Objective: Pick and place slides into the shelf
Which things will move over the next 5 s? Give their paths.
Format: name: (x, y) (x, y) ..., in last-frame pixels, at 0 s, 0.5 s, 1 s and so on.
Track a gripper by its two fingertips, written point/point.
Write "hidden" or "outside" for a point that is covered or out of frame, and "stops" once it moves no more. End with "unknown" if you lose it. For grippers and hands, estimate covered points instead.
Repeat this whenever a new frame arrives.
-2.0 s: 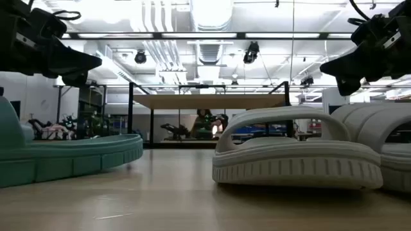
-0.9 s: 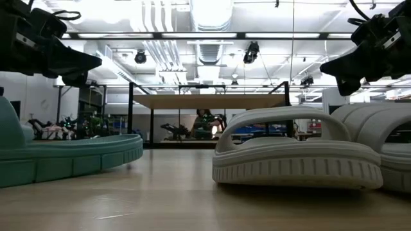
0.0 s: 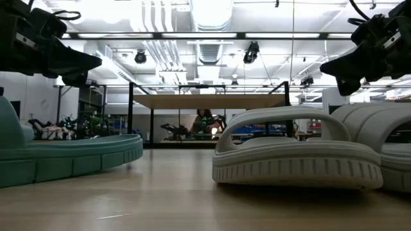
robot's left gripper: (99, 68)/(99, 68) (99, 68)/(99, 68) (99, 68)/(99, 68) (111, 55)/(111, 55) (110, 49)/(110, 49) (116, 6)/(116, 6) outside outside outside outside outside
robot's right gripper: (321, 70)/(320, 70) (320, 70)/(320, 70) (319, 56)/(319, 56) (313, 46)/(313, 46) (315, 34)/(315, 36) outside/(322, 0) outside outside outside outside outside

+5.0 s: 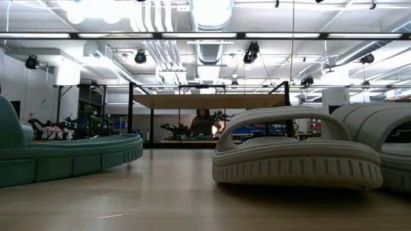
robot's right gripper: outside outside/(288, 5) (299, 1)/(297, 13) (302, 20)/(301, 30) (308, 34)/(306, 44) (319, 35)/(315, 48) (321, 50)/(318, 63) (325, 58)/(321, 71) (322, 52)/(318, 67) (330, 51)/(324, 67) (335, 61)/(328, 77)

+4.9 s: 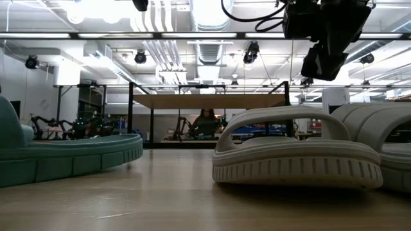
robot's right gripper: (333, 58)/(326, 75) (340, 58)/(332, 75) (342, 47)/(333, 67) (342, 42)/(332, 63) (348, 40)/(336, 67) (348, 44)/(333, 76) (360, 57)/(343, 89) (375, 53)/(354, 87) (390, 66)/(369, 101) outside/(391, 101) (410, 70)/(382, 107)

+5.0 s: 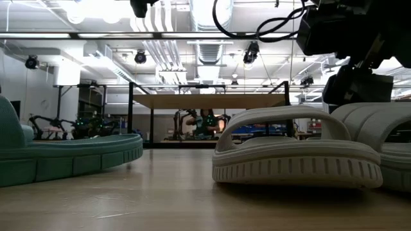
robot's right gripper: (410, 70)/(382, 107) outside/(392, 109) outside/(404, 112) outside outside outside outside outside outside outside outside

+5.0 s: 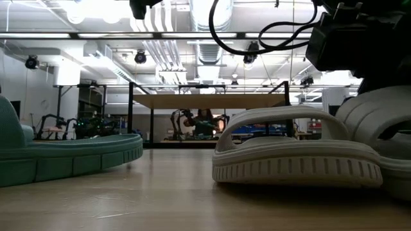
beige slide sandal: (398, 142) (398, 137) (401, 134) (398, 110) (391, 80) (382, 56) (364, 36) (338, 25) (309, 16) (281, 6) (282, 4)
robot's right gripper: outside outside outside outside outside outside (375, 18)/(375, 18) outside outside outside outside

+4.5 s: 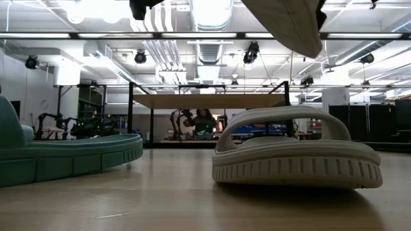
beige slide sandal: (281, 6) (282, 4) (282, 2) (282, 0) (280, 0) (281, 0) (284, 0) (285, 0) (279, 0) (275, 0) (272, 0)

